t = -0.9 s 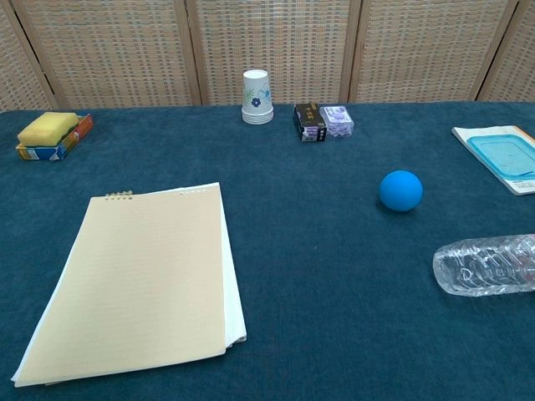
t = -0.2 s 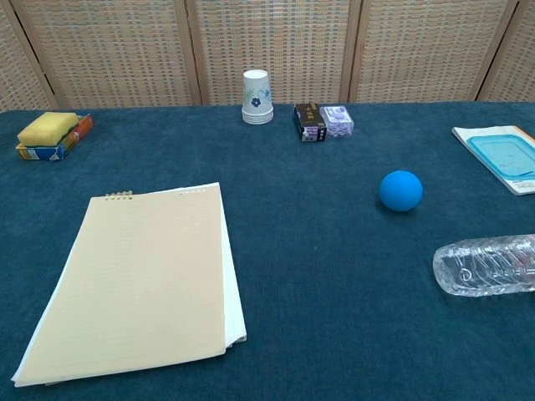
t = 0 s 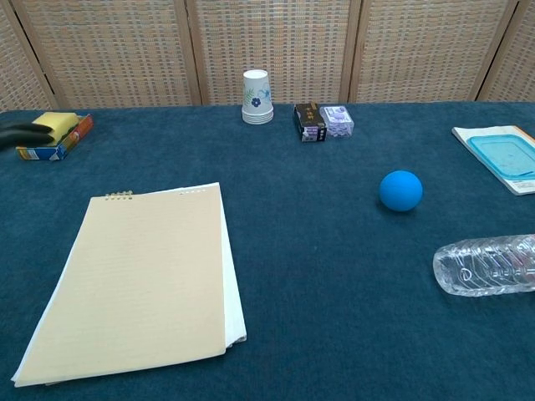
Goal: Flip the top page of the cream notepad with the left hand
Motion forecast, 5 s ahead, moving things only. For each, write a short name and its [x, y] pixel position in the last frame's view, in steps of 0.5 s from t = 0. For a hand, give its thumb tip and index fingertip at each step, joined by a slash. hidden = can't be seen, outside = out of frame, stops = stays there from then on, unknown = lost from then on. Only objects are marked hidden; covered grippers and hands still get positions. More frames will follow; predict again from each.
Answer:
cream top page: [135, 287] [135, 287] [135, 287] [135, 287] [137, 277] [141, 261] [153, 239] [159, 228] [176, 208] [179, 199] [162, 185]
spiral notepad: [140, 285] [140, 285] [140, 285] [140, 285] [141, 277] [143, 268] [148, 254] [150, 248] [156, 240] stops
left robot hand: [0, 251]/[54, 139] [79, 371]/[165, 245] [91, 396]/[176, 278] [89, 386]/[166, 270] [89, 368]/[159, 257] [89, 339]/[153, 229] [95, 293]/[151, 205] [99, 272]/[152, 193] [118, 245]/[160, 175] [117, 241]/[109, 224] [97, 233]/[66, 233]

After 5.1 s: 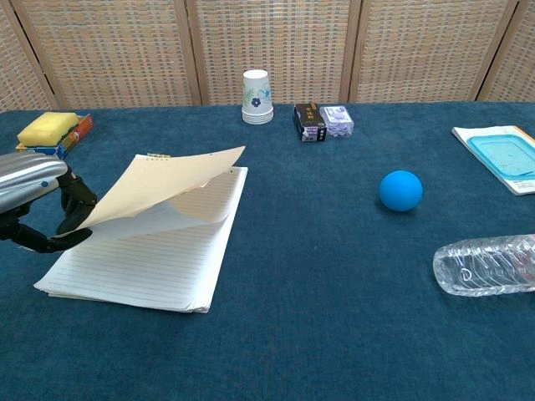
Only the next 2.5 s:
cream top page: [158, 182] [116, 201] [100, 197] [95, 126] [103, 116] [119, 153]
spiral notepad: [155, 239] [141, 261] [134, 281] [136, 280] stops
left robot hand: [92, 231]/[59, 232] [26, 248]/[1, 242] [6, 222]/[3, 209] [35, 95]/[16, 84] [51, 51]/[34, 37] [52, 46]/[54, 0]

